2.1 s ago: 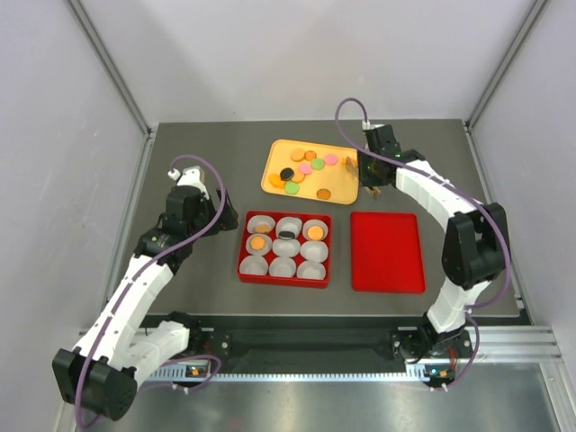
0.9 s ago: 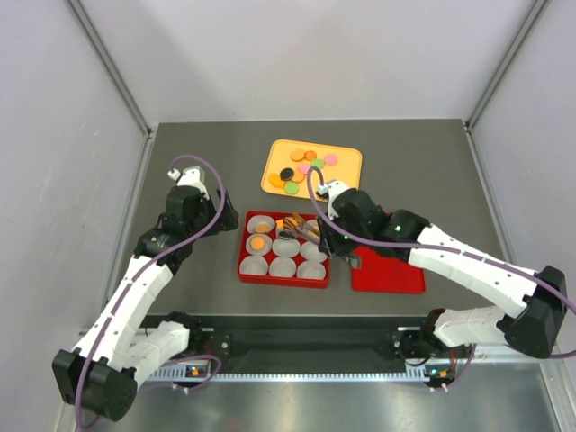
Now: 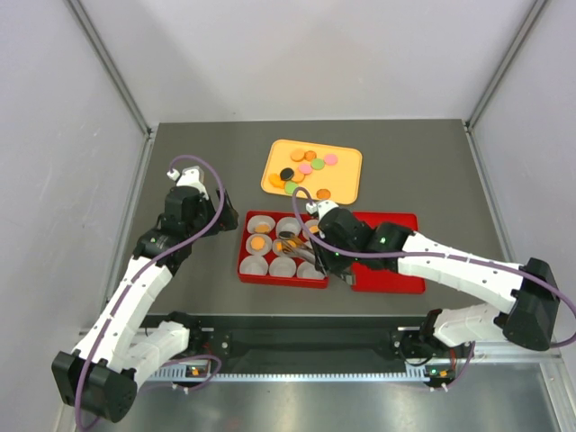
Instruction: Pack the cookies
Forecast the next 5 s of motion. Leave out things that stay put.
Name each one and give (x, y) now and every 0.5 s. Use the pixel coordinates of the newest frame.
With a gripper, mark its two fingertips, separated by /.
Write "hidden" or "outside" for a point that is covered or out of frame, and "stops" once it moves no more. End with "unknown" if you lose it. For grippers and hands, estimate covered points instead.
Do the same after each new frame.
metal tongs: (312, 258) (311, 259) (311, 256) (336, 189) (340, 168) (339, 169) (341, 169) (345, 168) (357, 172) (339, 217) (342, 257)
pink round cookie: (330, 159) (330, 159) (330, 159) (330, 159) (330, 159) (330, 159) (332, 159) (337, 159) (346, 159) (314, 198) (317, 238)
robot's right gripper: (318, 266)/(325, 262) (315, 268)/(325, 262) (315, 264)/(326, 258) (334, 197)/(346, 194) (338, 174)/(349, 172) (337, 175)/(348, 173) (338, 175)/(348, 173) (346, 173)/(354, 172) (356, 177)/(365, 176) (340, 220)/(349, 216) (342, 265)/(351, 260)

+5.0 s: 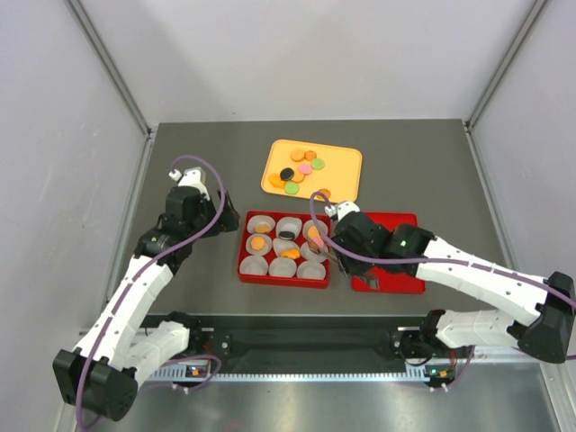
metal tongs: (343, 261) (342, 264) (342, 265) (340, 244) (339, 187) (330, 170) (326, 170) (327, 172) (328, 172) (330, 169) (333, 173)
pink round cookie: (318, 242) (316, 246) (315, 250) stops
robot's right gripper: (342, 267)/(351, 262) (342, 269)/(352, 264) (341, 271)/(353, 265) (338, 264)/(350, 257) (341, 187)/(353, 184) (327, 177)/(338, 174) (326, 178)/(337, 176) (326, 179)/(337, 176) (328, 179)/(339, 176) (330, 177)/(338, 174) (341, 167)/(349, 166)

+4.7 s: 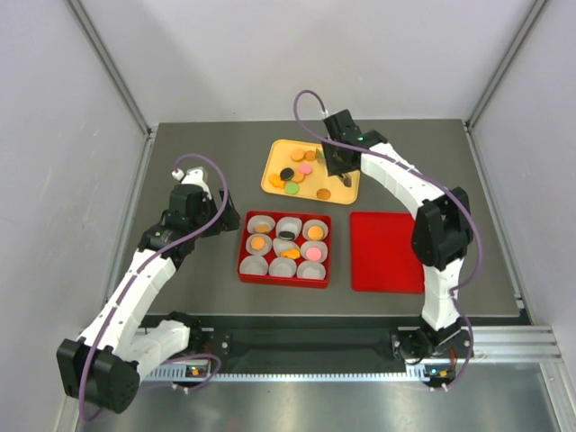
metal tongs: (333, 166) (334, 181) (300, 242) (284, 269) (283, 271) (299, 234) (317, 195) (322, 176) stops
green round cookie: (321, 156) (316, 163) (275, 228) (257, 258) (255, 261) (255, 264) stops
robot's right gripper: (333, 172)/(341, 170) (334, 188)/(343, 185) (292, 257)/(299, 251) (289, 276)/(295, 270) (287, 277)/(294, 269) (285, 277)/(295, 266) (314, 217)/(327, 211) (322, 184)/(333, 181) (319, 184)/(331, 181) stops

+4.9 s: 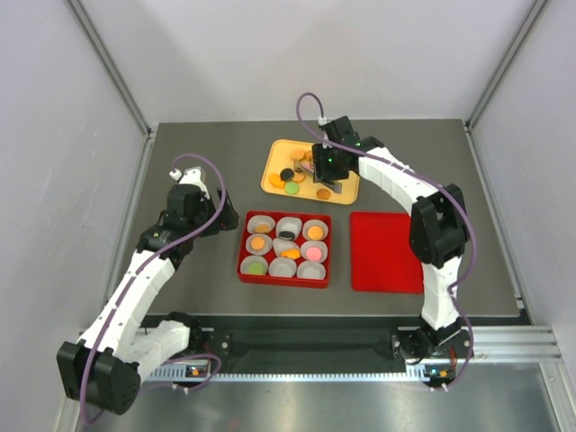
metal tongs: (318, 175) (318, 177) (318, 176) (320, 173) (329, 181) (331, 212) (316, 255) (315, 267) (315, 272) (321, 247) (329, 210)
pink round cookie: (305, 166) (304, 166) (305, 166) (308, 163) (311, 168) (306, 197) (287, 243) (286, 257) (286, 264) (285, 266) (283, 269)
robot's right gripper: (316, 181)/(327, 179) (316, 182)/(328, 181) (315, 185)/(326, 184) (320, 178)/(329, 178) (330, 177)/(338, 177) (330, 221)/(339, 218) (316, 266)/(324, 261) (318, 277)/(325, 272) (317, 278)/(325, 272) (314, 279)/(324, 272) (327, 225)/(339, 220)

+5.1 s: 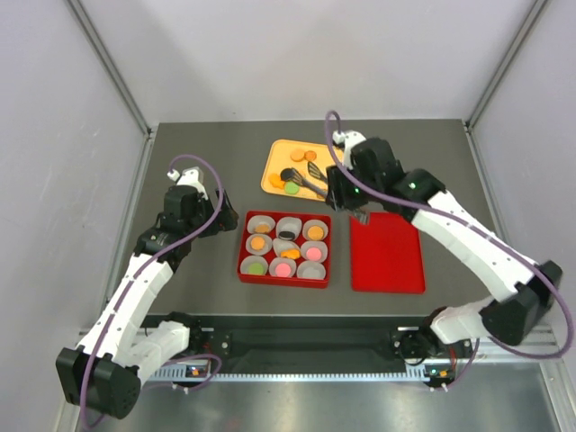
metal tongs: (326, 193) (323, 171) (322, 169) (321, 172) (323, 171) (325, 165) (330, 159) (341, 185) (333, 225) (339, 257) (340, 271)
orange swirl cookie: (311, 156) (311, 156) (311, 156) (311, 156) (312, 156) (315, 154) (319, 147) (325, 169) (308, 207) (311, 243) (311, 260)
robot's right gripper: (328, 201)/(341, 196) (322, 177)/(333, 174) (321, 176)/(332, 173) (319, 178)/(330, 175) (322, 175)/(331, 173) (324, 172)/(331, 170) (328, 162)/(336, 161) (343, 191)/(351, 189) (334, 233)/(342, 230) (341, 267)/(349, 263) (342, 278)/(350, 273)

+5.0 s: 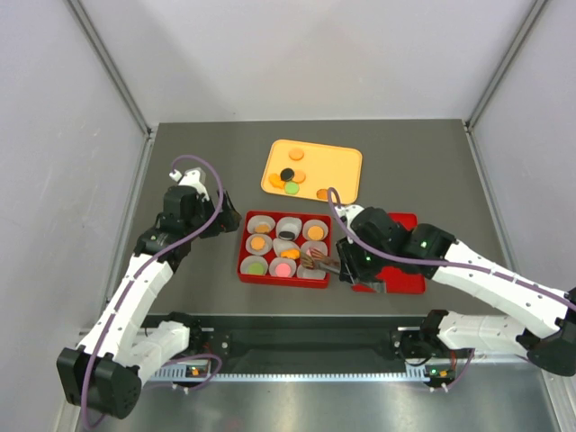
metal tongs: (340, 271) (344, 279) (343, 274) (352, 241) (390, 175) (403, 165) (405, 169) stops
orange swirl cookie: (311, 259) (314, 268) (312, 271) stops
robot's left gripper: (210, 223)/(239, 217) (210, 223)/(239, 217) (210, 223)/(239, 217) (210, 223)/(239, 217) (215, 223)/(243, 217) (215, 222)/(243, 216) (215, 222)/(243, 216) (215, 222)/(243, 215) (221, 238)/(247, 228) stops
robot's right gripper: (342, 277)/(350, 273) (345, 285)/(353, 280) (344, 285)/(354, 280) (348, 249)/(359, 244) (388, 182)/(398, 184) (396, 166)/(412, 170) (394, 165)/(419, 172) (359, 188)/(382, 188) (350, 236)/(364, 234) (344, 234)/(356, 232) (346, 230)/(354, 229)

